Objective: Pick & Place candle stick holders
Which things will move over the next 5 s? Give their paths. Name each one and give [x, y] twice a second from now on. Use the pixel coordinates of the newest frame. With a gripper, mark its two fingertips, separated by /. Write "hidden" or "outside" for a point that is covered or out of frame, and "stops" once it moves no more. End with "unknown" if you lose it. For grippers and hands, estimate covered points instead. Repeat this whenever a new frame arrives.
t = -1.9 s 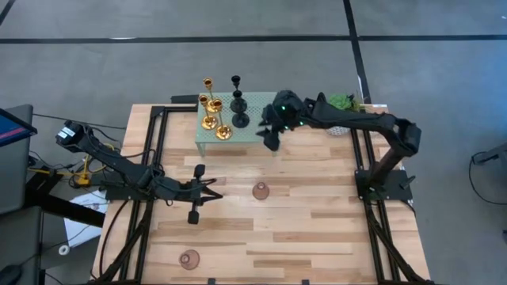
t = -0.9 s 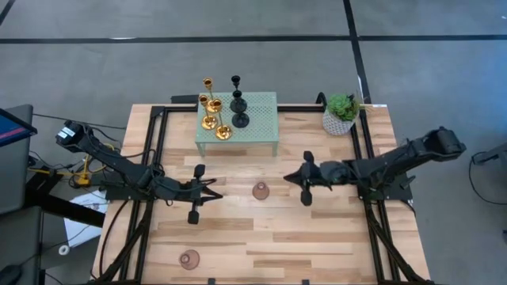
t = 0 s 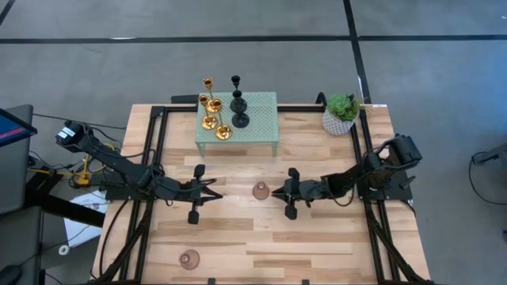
pink glass candle holder: [261, 191] [261, 191] [261, 191] [260, 191] [257, 192] [255, 192] [255, 192] [256, 187] [261, 157] [262, 120] [260, 108]
robot's right gripper: [271, 196]/[272, 194] [265, 196]/[268, 182] [263, 192]/[266, 178] [262, 192]/[266, 179] [254, 199]/[257, 186] [251, 195]/[254, 182] [252, 191]/[253, 186] [254, 187]/[255, 181] [258, 158]/[259, 152] [262, 114]/[264, 109] [255, 97]/[258, 92]

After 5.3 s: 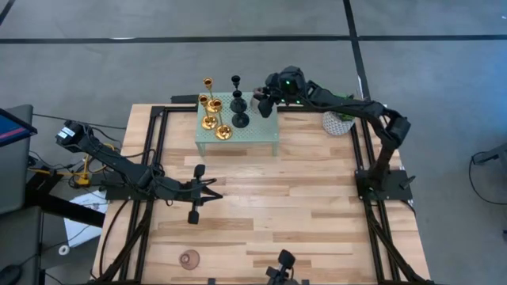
robot's left gripper: [222, 197]/[222, 197] [222, 197]/[222, 197] [222, 197]/[222, 197] [222, 197]/[222, 197] [222, 197]/[222, 197] [203, 205]/[202, 206] [180, 217]/[180, 217] [175, 234]/[174, 234] [182, 227]/[180, 229] [186, 235]/[178, 244] [189, 246]/[180, 255]
robot's right gripper: [254, 94]/[257, 90] [257, 97]/[260, 93] [256, 104]/[264, 93] [271, 113]/[276, 103] [278, 142]/[278, 141] [275, 169]/[275, 169] [262, 178]/[262, 178] [256, 176]/[256, 176] stops

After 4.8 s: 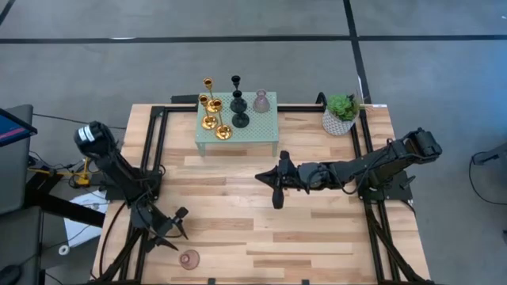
pink glass candle holder: [189, 260] [189, 260] [193, 260] [196, 258] [196, 257] [196, 257] [197, 257] [203, 250] [218, 230] [237, 202] [254, 172]
robot's left gripper: [187, 241]/[177, 250] [190, 251]/[181, 260] [191, 253]/[183, 262] [196, 248]/[185, 261] [203, 254]/[191, 268] [201, 257]/[191, 268] [200, 258]/[193, 266] [205, 250]/[200, 258] [218, 232]/[216, 240] [241, 194]/[240, 202] [251, 165]/[252, 173]
robot's right gripper: [255, 176]/[255, 176] [255, 176]/[255, 176] [255, 177]/[255, 177] [256, 179]/[256, 179] [256, 179]/[256, 179] [256, 182]/[256, 182] [256, 182]/[256, 182] [257, 187]/[257, 187] [259, 191]/[259, 191] [269, 198]/[269, 198] [290, 200]/[290, 200]

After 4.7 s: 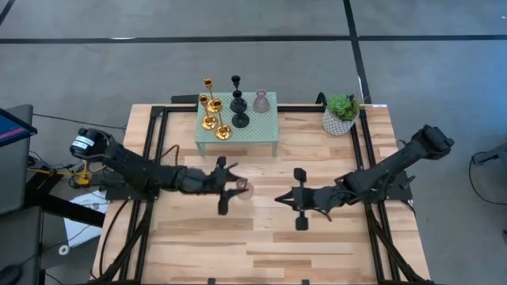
pink glass candle holder: [245, 188] [260, 161] [264, 140] [264, 132] [263, 129] [263, 127] stops
robot's left gripper: [247, 182]/[247, 190] [260, 154]/[262, 161] [267, 129]/[271, 136] [265, 120]/[270, 126] [263, 115]/[269, 121] [264, 115]/[271, 122] [262, 110]/[269, 118] [262, 110]/[270, 120] [262, 110]/[269, 119] [267, 134]/[272, 146] [247, 155]/[250, 166]
robot's right gripper: [275, 200]/[275, 200] [298, 194]/[298, 194] [305, 194]/[305, 194] stops

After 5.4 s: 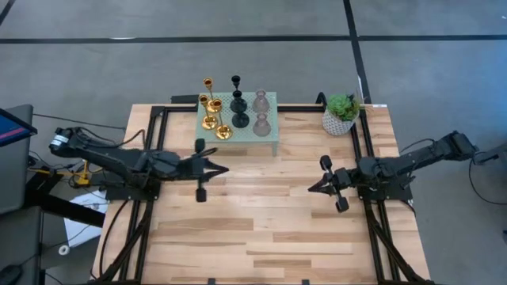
robot's left gripper: [229, 169]/[229, 170] [214, 175]/[214, 176] [202, 184]/[202, 184] [199, 182]/[199, 183] [191, 179]/[191, 179] stops
robot's right gripper: [308, 190]/[308, 190] [312, 174]/[312, 174] [317, 168]/[317, 168] [319, 163]/[319, 163] [321, 162]/[321, 162] [337, 164]/[337, 164] [332, 160]/[332, 160] [326, 157]/[326, 157] [323, 154]/[323, 154] [323, 151]/[323, 151] [322, 147]/[322, 147]

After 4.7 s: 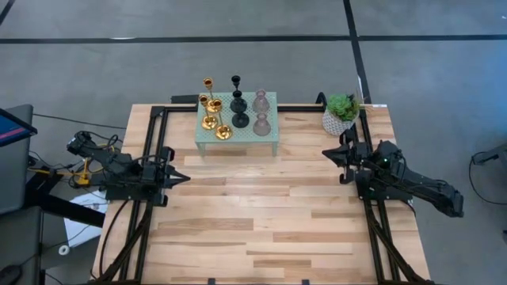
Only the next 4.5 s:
robot's left gripper: [191, 179]/[191, 180] [191, 179]/[191, 180] [192, 177]/[192, 178] [192, 176]/[192, 176] [193, 172]/[193, 172] [194, 170]/[194, 170] [195, 186]/[195, 187] [200, 191]/[200, 192] stops

